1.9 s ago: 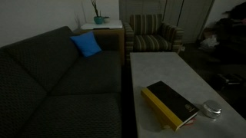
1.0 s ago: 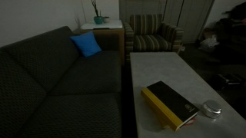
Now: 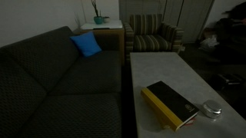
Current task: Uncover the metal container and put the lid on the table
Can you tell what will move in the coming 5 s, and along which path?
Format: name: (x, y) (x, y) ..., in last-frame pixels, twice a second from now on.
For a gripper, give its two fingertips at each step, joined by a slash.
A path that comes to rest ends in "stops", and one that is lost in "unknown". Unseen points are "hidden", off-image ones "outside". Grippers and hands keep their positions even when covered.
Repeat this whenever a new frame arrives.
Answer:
gripper: outside outside outside outside outside outside outside outside outside (243, 110)/(239, 117) (240, 109)/(235, 116)

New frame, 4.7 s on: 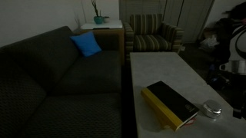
round metal container: (211, 110) (211, 110) (211, 110) (211, 110) (211, 110) (212, 110) (212, 110) (212, 110) (211, 109) (206, 109) (205, 108)
gripper: (242, 110)/(237, 117) (236, 108)/(230, 115) (230, 108)/(222, 114) (221, 106)/(212, 111) (216, 106)/(206, 110) (218, 108)/(206, 110) (220, 105)/(207, 108) (220, 104)/(207, 108) (217, 104)/(208, 107) (211, 103)/(203, 107) (209, 101)/(202, 105)

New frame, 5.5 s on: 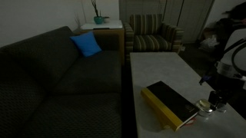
round silver lid: (219, 107) (221, 108) (223, 109) (225, 110) (223, 111) (222, 108) (220, 106) (217, 105) (217, 106) (220, 108) (226, 111)
round metal container: (204, 108) (204, 108) (204, 108) (204, 108) (203, 106) (202, 102) (202, 102) (202, 102) stops
gripper: (221, 105)/(213, 109) (242, 114)/(233, 118) (237, 109)/(227, 112) (228, 111)/(218, 112) (226, 112)/(215, 112) (228, 110)/(215, 109) (227, 108)/(215, 108) (220, 104)/(213, 107) (218, 103)/(214, 108) (220, 103)/(216, 109) (227, 108)/(224, 114)

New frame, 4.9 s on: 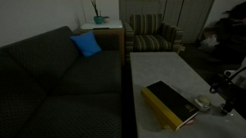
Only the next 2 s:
gripper: (227, 107)/(223, 114) (224, 109)/(220, 114) (224, 110)/(217, 114) (227, 111)/(218, 113) (234, 111)/(222, 113)

